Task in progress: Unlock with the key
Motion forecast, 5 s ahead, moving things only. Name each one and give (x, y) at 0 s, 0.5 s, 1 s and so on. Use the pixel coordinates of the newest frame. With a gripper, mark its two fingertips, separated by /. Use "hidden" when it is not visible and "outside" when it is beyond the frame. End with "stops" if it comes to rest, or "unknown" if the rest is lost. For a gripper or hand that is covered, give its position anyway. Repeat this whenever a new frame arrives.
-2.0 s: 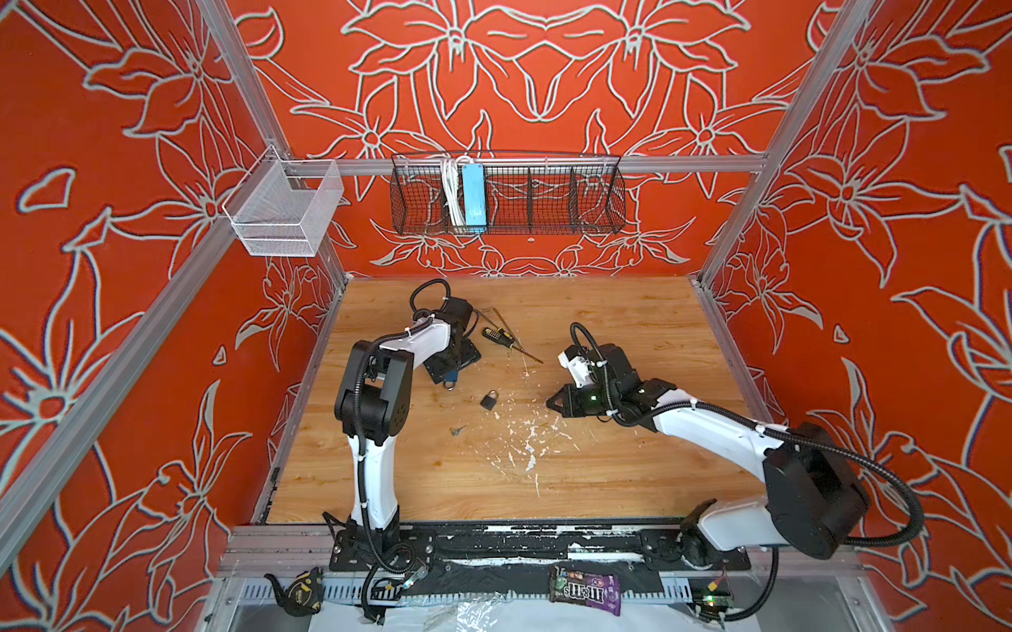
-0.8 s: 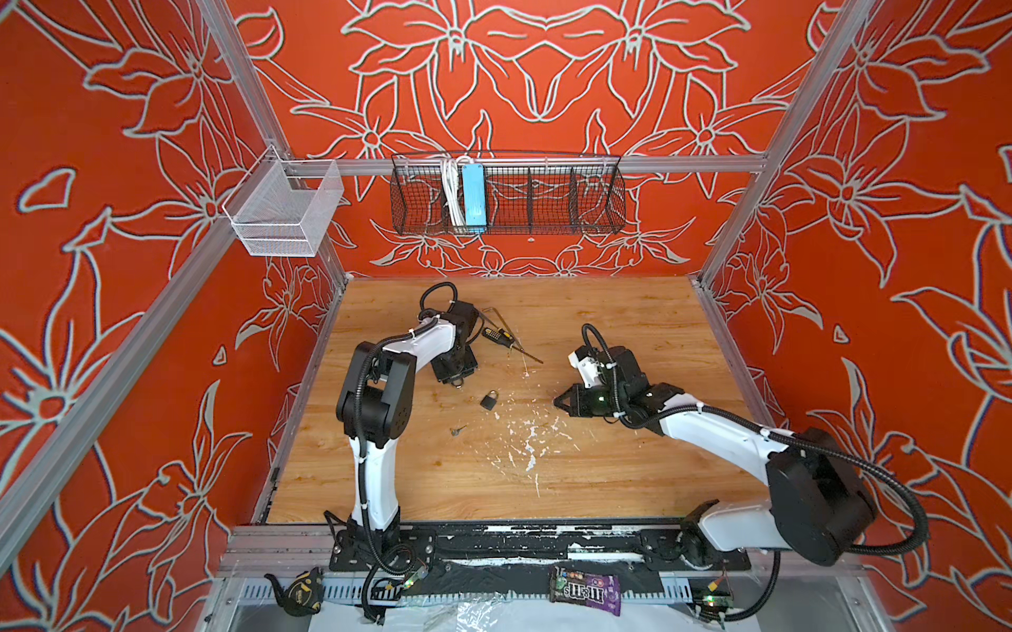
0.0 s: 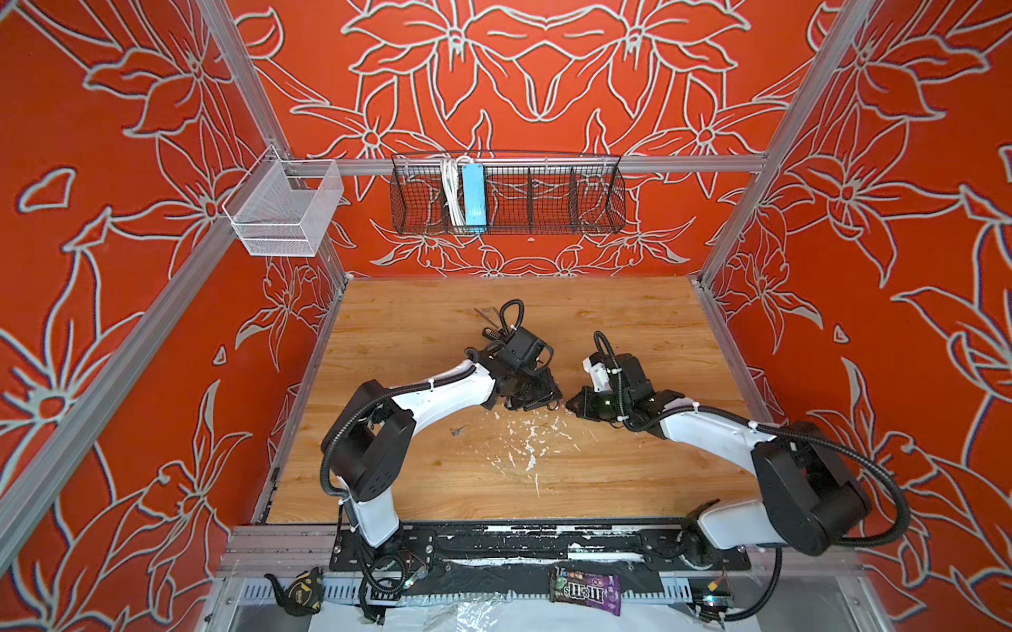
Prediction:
small silver key: (563, 404) (560, 408) (561, 406) (559, 407) (553, 411) (557, 409) (587, 411) (596, 414) stops
robot's left gripper: (548, 402)/(560, 396) (551, 420)/(563, 415) (552, 420)/(567, 412) (550, 422)/(570, 411) (549, 427)/(562, 417) (533, 420)/(554, 409) (532, 389)/(558, 388) (538, 401)/(564, 405) (541, 411)/(566, 417) (541, 430)/(566, 437) (542, 427)/(562, 431)
robot's right gripper: (567, 405)/(567, 405) (563, 410)/(563, 410) (562, 409)/(562, 409) (556, 409)/(556, 409) (551, 417)/(551, 417) (560, 412)/(560, 412) (591, 417)/(591, 417) (599, 420)/(599, 421) (602, 421)/(602, 421) stops

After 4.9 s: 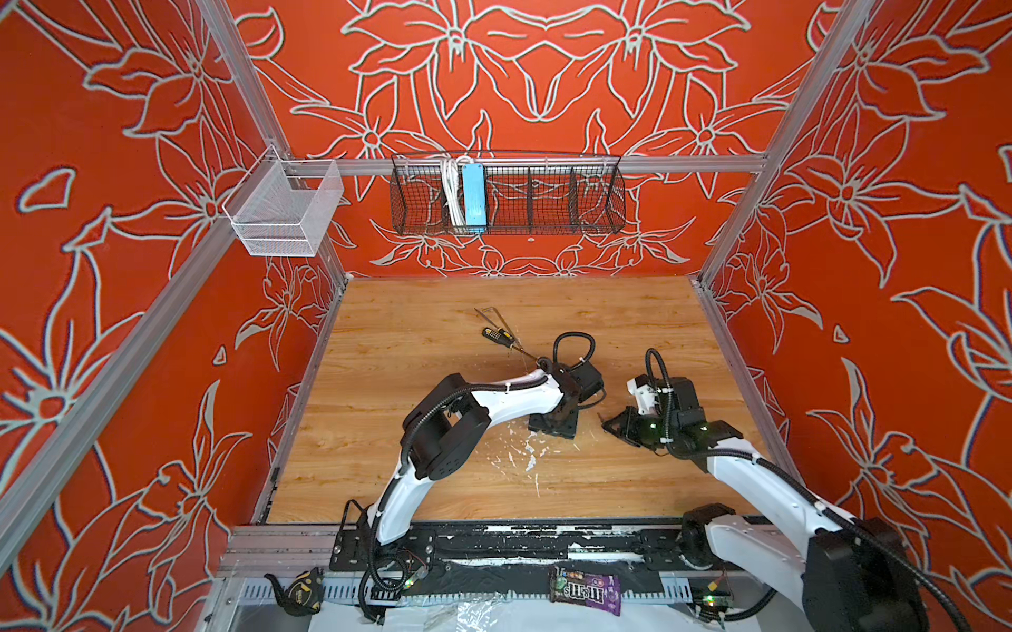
small silver key: (601, 419) (599, 419) (598, 423) (581, 426) (571, 424) (566, 419) stops
robot's left gripper: (540, 427)/(562, 432) (544, 426)/(561, 430) (546, 425)/(559, 427) (551, 415)/(564, 407) (556, 412)/(566, 402) (553, 409)/(563, 398) stops
robot's right gripper: (605, 426)/(605, 426) (604, 426)/(604, 426) (602, 429)/(603, 429) (587, 435)/(587, 435) (572, 431)/(572, 431) (569, 426)/(569, 426) stops

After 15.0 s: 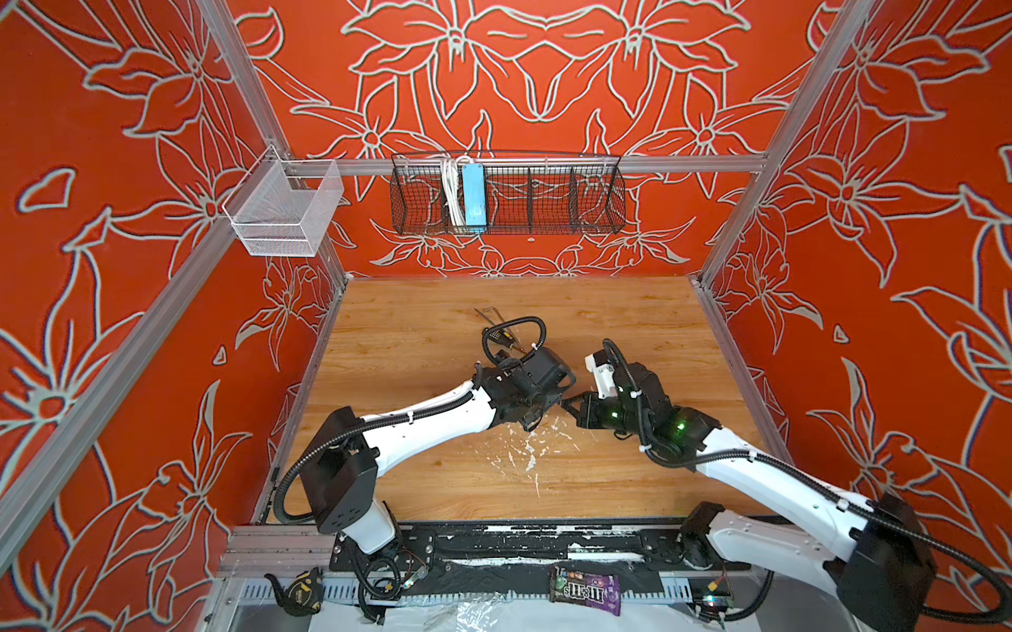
robot's left gripper: (542, 402)/(553, 392) (543, 391)/(551, 378) (540, 382)/(548, 369) (538, 382)/(546, 370) (536, 382)/(545, 370) (536, 383)/(544, 371) (536, 381)/(544, 369) (540, 380)/(547, 367) (535, 384)/(543, 372) stops

